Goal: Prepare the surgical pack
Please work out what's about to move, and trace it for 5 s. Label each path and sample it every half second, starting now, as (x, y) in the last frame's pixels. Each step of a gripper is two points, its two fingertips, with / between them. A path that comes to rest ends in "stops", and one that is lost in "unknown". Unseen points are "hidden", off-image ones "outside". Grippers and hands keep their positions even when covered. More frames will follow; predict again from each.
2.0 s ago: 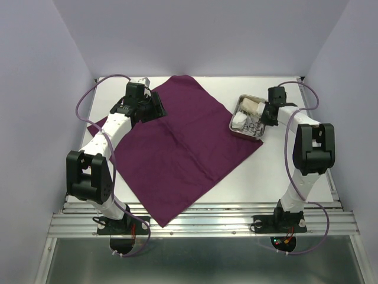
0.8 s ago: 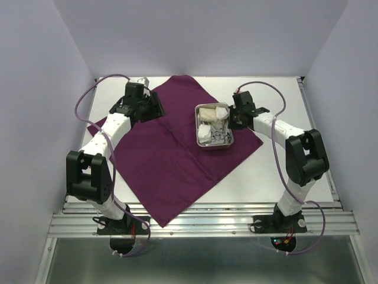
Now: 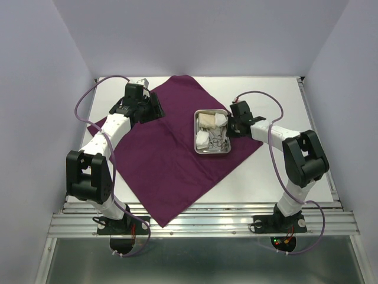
metal tray of gauze and instruments: (212, 132) (210, 134) (208, 137) (208, 137) (208, 136) (209, 136) (223, 136) (227, 137) stops
purple cloth: (175, 147) (175, 147) (175, 147) (175, 147) (175, 147) (175, 147) (188, 147) (192, 147) stops
left gripper: (164, 115)/(153, 120) (164, 115)/(153, 120) (164, 116)/(153, 121) (167, 124)/(155, 128) (167, 122)/(155, 127) (167, 121)/(155, 126) (170, 120)/(159, 124) (169, 120)/(157, 124) (166, 123)/(154, 127) (164, 127)/(152, 130) (164, 118)/(152, 122)
right gripper: (226, 135)/(229, 135) (221, 136)/(228, 138) (220, 137)/(231, 139) (247, 127)/(257, 132) (250, 132)/(257, 135) (253, 136)/(256, 139) (266, 135)/(268, 138) (265, 132)/(272, 137) (262, 129)/(270, 135) stops

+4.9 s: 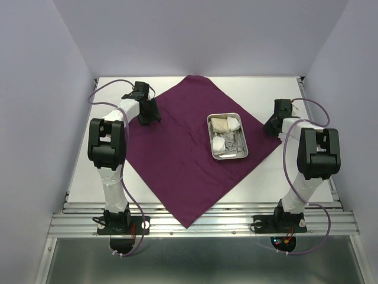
metal tray of gauze and instruments: (227, 137) (227, 137) (227, 137) (226, 133) (223, 134) (214, 137) stops
left gripper: (161, 120)/(148, 124) (177, 111)/(165, 114) (173, 115)/(161, 118) (172, 117)/(160, 120) (172, 117)/(160, 121) (171, 118)/(159, 121) (170, 118)/(158, 121) (168, 118)/(157, 121) (168, 118)/(156, 121) (166, 117)/(154, 120) (160, 112)/(149, 116)
right gripper: (264, 128)/(269, 133) (253, 124)/(264, 131) (241, 135)/(251, 138) (240, 139)/(244, 140) (237, 140)/(241, 141) (229, 142)/(233, 143) (229, 133)/(241, 137) (267, 127)/(277, 136) (267, 140)/(276, 147) (267, 135)/(270, 139) (222, 128)/(224, 130)

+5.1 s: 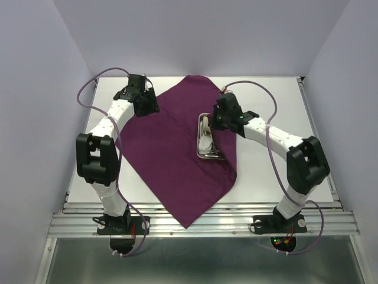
left gripper: (159, 111)/(147, 115) (162, 117)/(150, 121) (165, 118)/(153, 122) (171, 120)/(159, 125) (183, 123)/(172, 131) (193, 127)/(184, 136) (195, 131)/(189, 136) (193, 132)/(191, 133) stops
right gripper: (210, 126)/(213, 128) (197, 129)/(199, 132) (191, 130)/(197, 132) (195, 130)/(205, 133) (217, 128)/(227, 132) (235, 126)/(245, 131) (234, 126)/(244, 131) (218, 136)/(227, 140) (193, 149)/(201, 152) (187, 146)/(195, 148) (189, 148)/(196, 149)

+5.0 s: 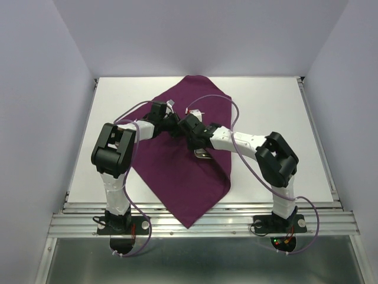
right gripper: (189, 149)/(196, 149) (194, 126)/(202, 127) (197, 107)/(205, 110) (197, 110)/(204, 112) (198, 114)/(203, 116) (202, 113)/(209, 114) (201, 132)/(209, 134) (195, 166)/(203, 168) (198, 167)/(204, 169) (198, 162)/(205, 164) (199, 152)/(206, 154)

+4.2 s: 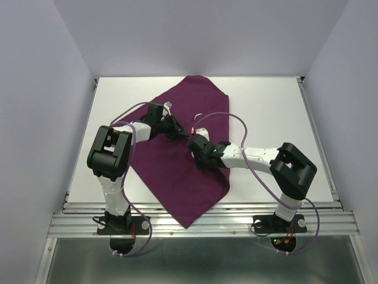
right gripper: (198, 167)/(204, 169) (199, 158)/(206, 160) (200, 148)/(207, 151) (201, 139)/(208, 141) (202, 129)/(209, 132) (203, 120)/(210, 123) (203, 110)/(212, 113) (204, 101)/(213, 104) (205, 91)/(214, 95) (210, 89)/(215, 93) (207, 90)/(214, 92)

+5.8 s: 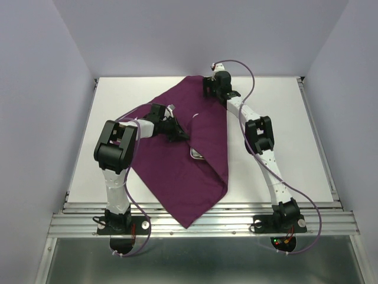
purple cloth: (181, 148) (181, 148) (181, 148) (181, 148) (180, 149) (179, 154) (179, 156) stops
left gripper: (190, 137)/(188, 139) (190, 137)/(188, 139) (190, 137)/(188, 139) (189, 137)/(188, 139) (189, 137)/(187, 139) (189, 137)/(187, 139) (188, 137)/(186, 139) (184, 128)/(179, 130) (177, 111)/(167, 116) (170, 95)/(156, 101) (173, 104)/(158, 108)
right gripper: (204, 95)/(213, 96) (205, 96)/(213, 97) (208, 96)/(213, 97) (209, 96)/(211, 98) (205, 97)/(207, 99) (205, 116)/(207, 118) (205, 124)/(208, 127) (206, 127)/(208, 129) stops

